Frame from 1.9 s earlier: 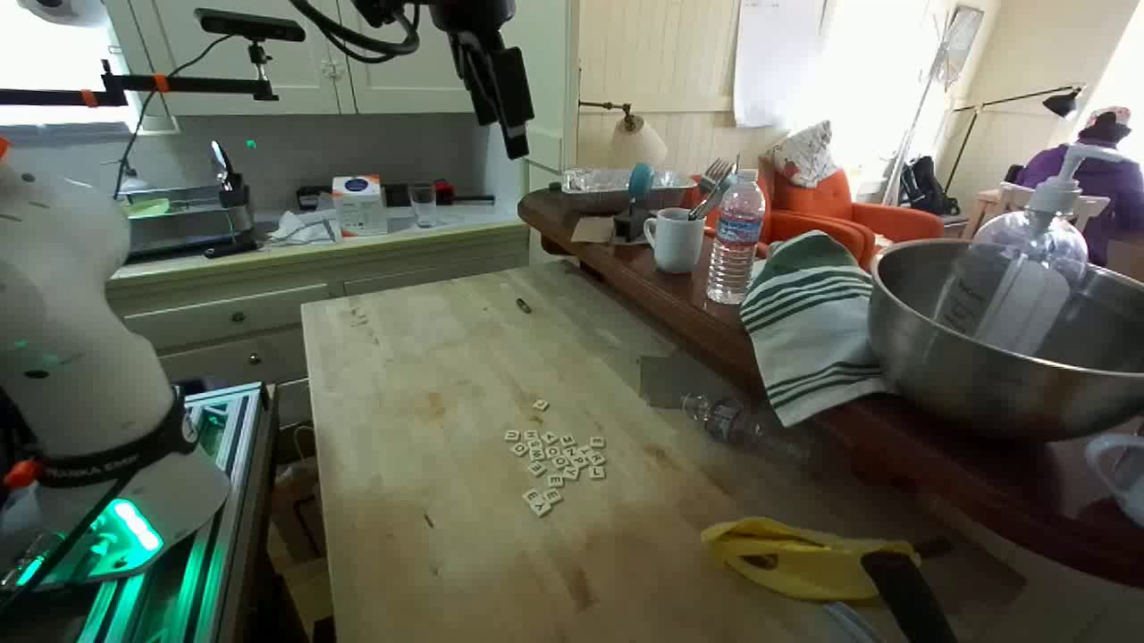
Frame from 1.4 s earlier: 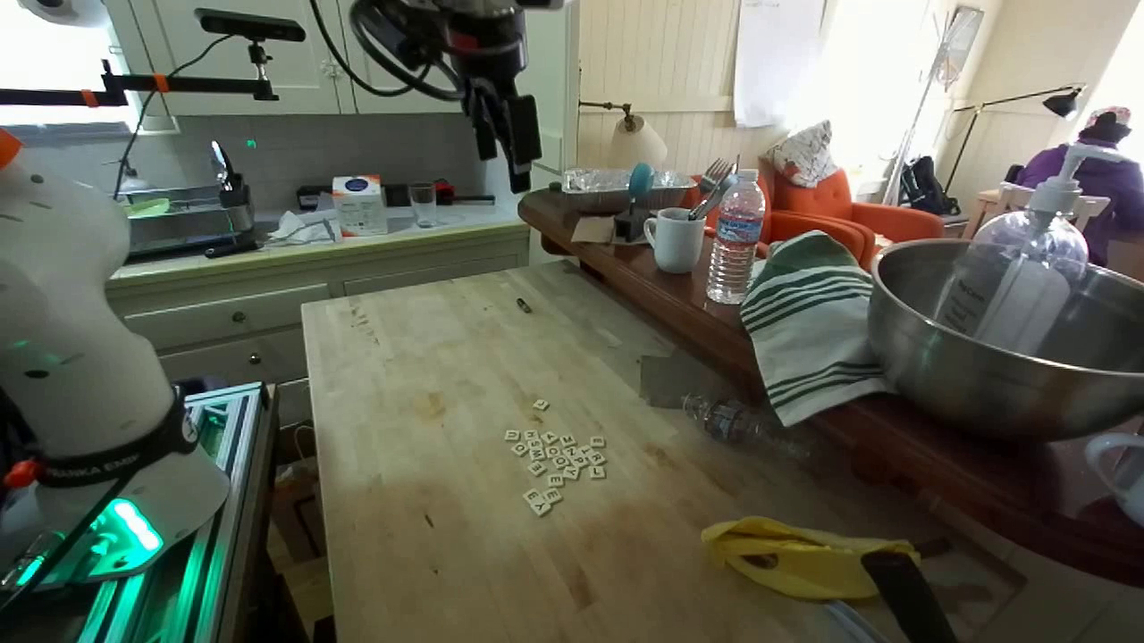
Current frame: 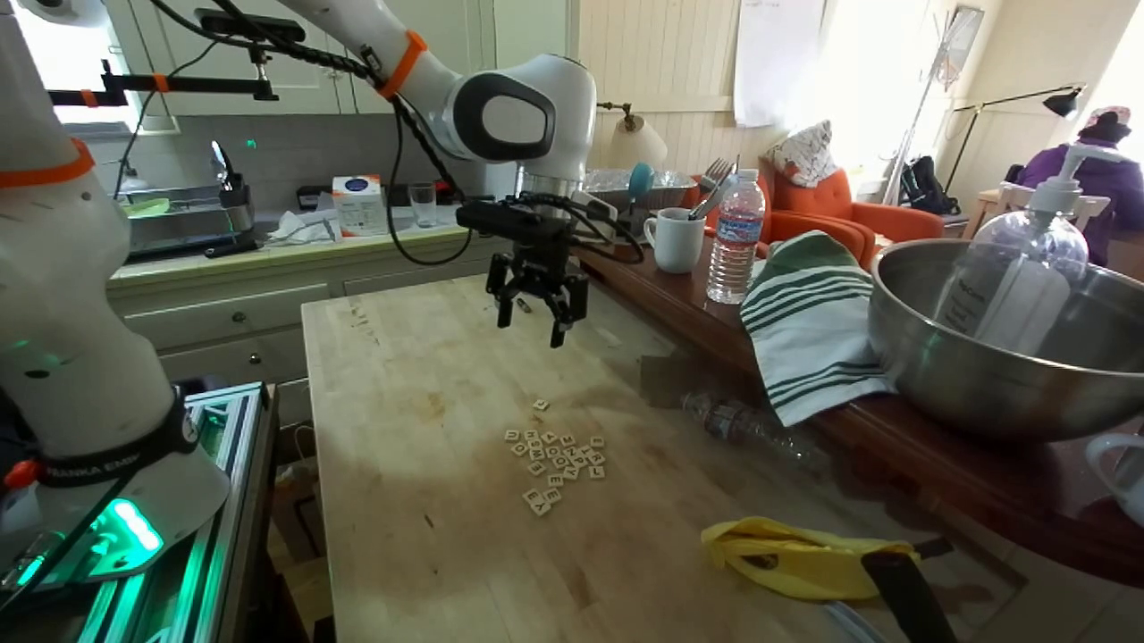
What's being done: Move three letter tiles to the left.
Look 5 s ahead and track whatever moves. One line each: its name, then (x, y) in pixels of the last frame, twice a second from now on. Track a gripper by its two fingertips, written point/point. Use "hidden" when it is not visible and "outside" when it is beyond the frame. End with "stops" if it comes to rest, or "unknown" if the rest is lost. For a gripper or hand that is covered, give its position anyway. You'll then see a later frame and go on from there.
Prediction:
gripper: (556, 347)/(506, 329) (567, 353)/(529, 339) (552, 372)/(541, 367) (546, 385)/(546, 385) (539, 399)/(538, 399) (543, 407)/(543, 407) (547, 399)/(547, 399) (550, 395)/(550, 395) (561, 377)/(561, 377) (546, 402)/(546, 402) (541, 424)/(541, 424)

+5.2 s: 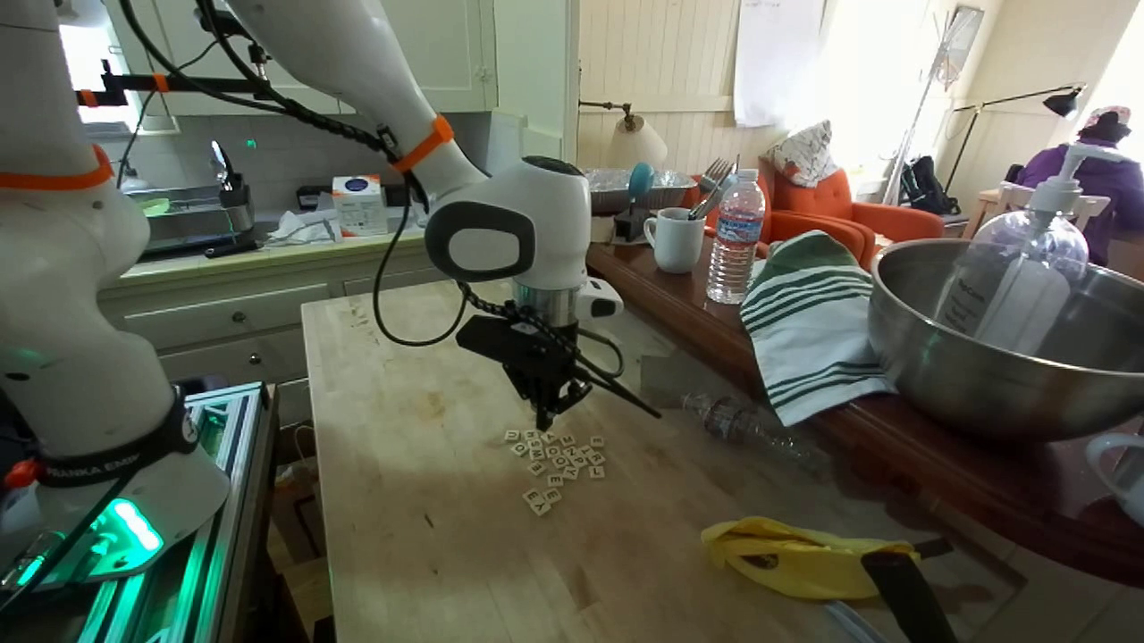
small cream letter tile: (549, 438) (549, 436) (548, 431) (548, 425) (551, 418) (554, 414) (558, 410) (557, 407) stops
gripper: (545, 428)/(544, 427) (555, 433)/(554, 432) (553, 432)/(553, 432) (554, 424)/(554, 424) (557, 418)/(557, 418) (558, 412)/(558, 412) (561, 409)/(561, 408) stops

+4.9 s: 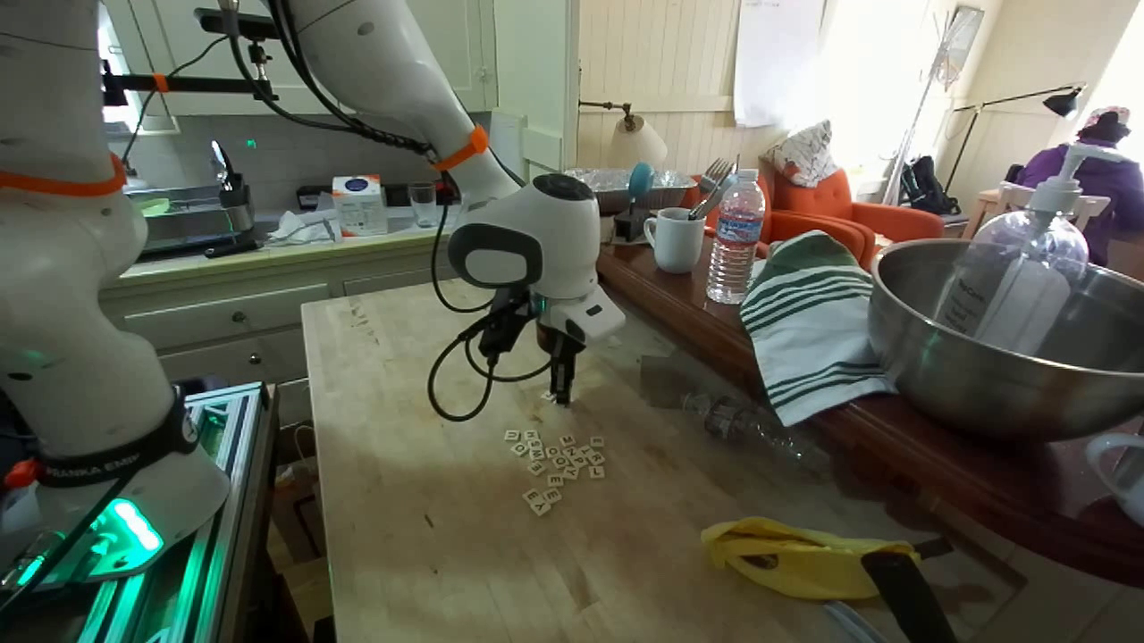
gripper: (563, 402)/(563, 401) (559, 400)/(559, 400) (558, 399)/(558, 399) (569, 388)/(569, 387) (566, 388)/(566, 387) (562, 405)/(562, 404) (567, 419)/(567, 418) (567, 426)/(566, 426) (569, 429)/(569, 428) (577, 435)/(577, 435) (579, 435)/(578, 435)

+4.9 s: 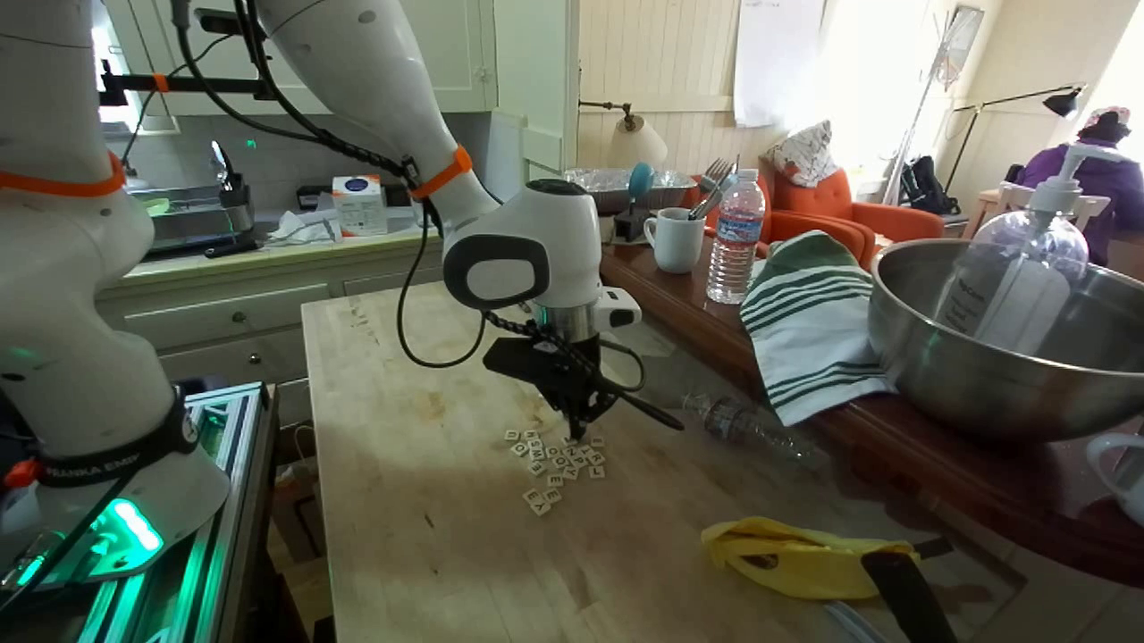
small cream letter tile: (567, 439) (567, 435) (567, 428) (569, 419) (569, 411) stops
gripper: (579, 435)/(578, 435) (578, 433)/(578, 433) (577, 424)/(577, 424) (579, 415)/(579, 415) (578, 408)/(578, 408) (577, 406)/(577, 405) stops

